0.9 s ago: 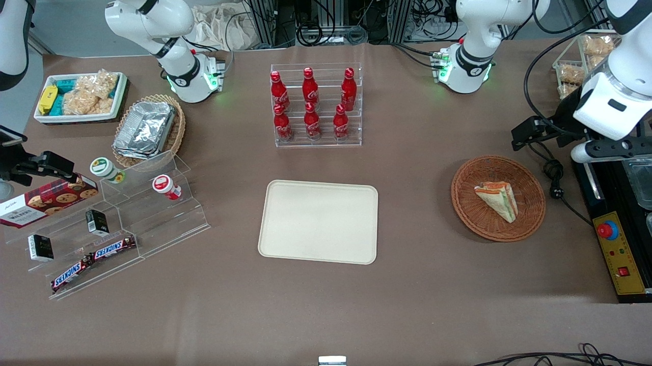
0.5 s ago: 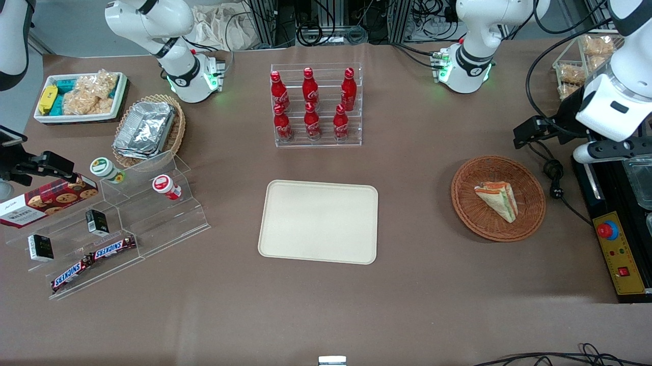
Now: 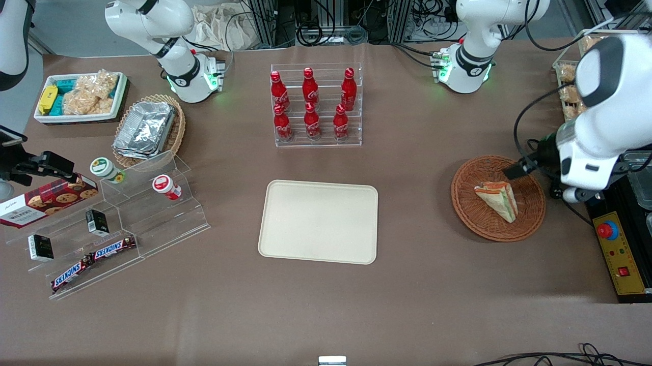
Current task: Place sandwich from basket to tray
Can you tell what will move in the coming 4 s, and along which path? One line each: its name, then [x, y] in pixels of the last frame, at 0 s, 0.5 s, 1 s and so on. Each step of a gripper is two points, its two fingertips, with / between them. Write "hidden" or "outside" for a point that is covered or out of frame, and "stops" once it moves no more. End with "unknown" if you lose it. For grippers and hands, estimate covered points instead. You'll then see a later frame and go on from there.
triangular wrapped sandwich: [498, 199] [498, 199] [498, 199] [500, 201] [469, 207] [422, 216] [375, 225] [356, 227] [356, 226]
right gripper: [504, 170]/[508, 179] [493, 197]/[503, 202] [489, 205]/[501, 207] [494, 205]/[506, 206] [465, 208]/[477, 210] [417, 213]/[431, 215] [370, 218]/[384, 221] [355, 215]/[363, 222] [357, 211]/[360, 221]

